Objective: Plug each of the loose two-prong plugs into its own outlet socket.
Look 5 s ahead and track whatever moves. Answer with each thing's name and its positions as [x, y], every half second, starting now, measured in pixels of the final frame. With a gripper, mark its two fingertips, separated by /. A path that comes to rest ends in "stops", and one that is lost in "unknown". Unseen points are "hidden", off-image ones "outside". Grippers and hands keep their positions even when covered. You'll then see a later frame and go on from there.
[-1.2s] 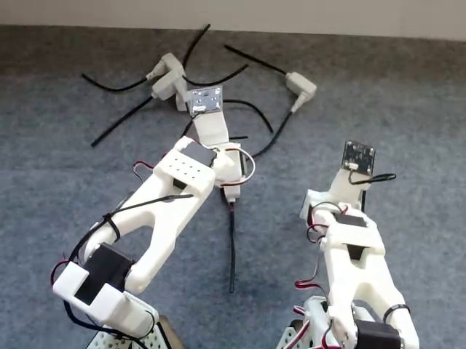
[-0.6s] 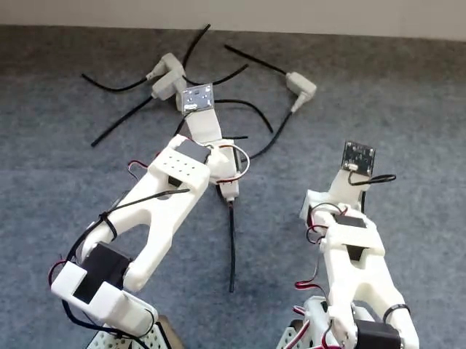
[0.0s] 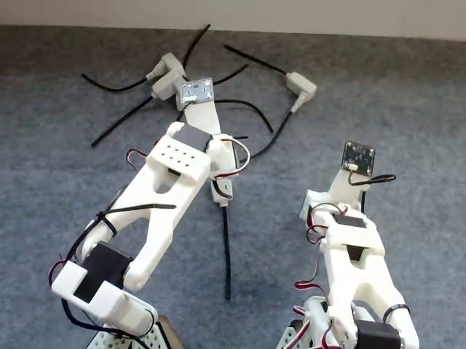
white socket and plug with black cords: [221, 190] [221, 190] [220, 192] [218, 194] [213, 187] [203, 135] [193, 86] [195, 87] [191, 80] [188, 75] [188, 75]
left gripper: [212, 179]/[231, 176] [210, 176]/[234, 175] [209, 179]/[234, 180] [208, 185]/[232, 186] [204, 183]/[225, 186] [194, 131]/[213, 134] [182, 83]/[203, 85] [183, 84]/[208, 87] outside outside outside

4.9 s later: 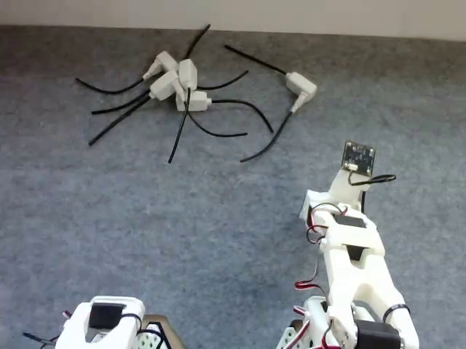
left gripper: outside [0, 309]/[66, 293] [84, 198]/[133, 196] [117, 206]/[155, 205] [128, 228]/[160, 227] [131, 241]/[161, 240] [132, 245]/[162, 244] stops
right gripper: [315, 209]/[322, 211] [315, 209]/[322, 211] [315, 209]/[322, 211] [306, 206]/[313, 206] [297, 180]/[303, 181] [287, 193]/[293, 192] [284, 221]/[290, 220] [286, 237]/[292, 236] [286, 243]/[292, 242] [287, 243]/[292, 241] [303, 242]/[309, 241]

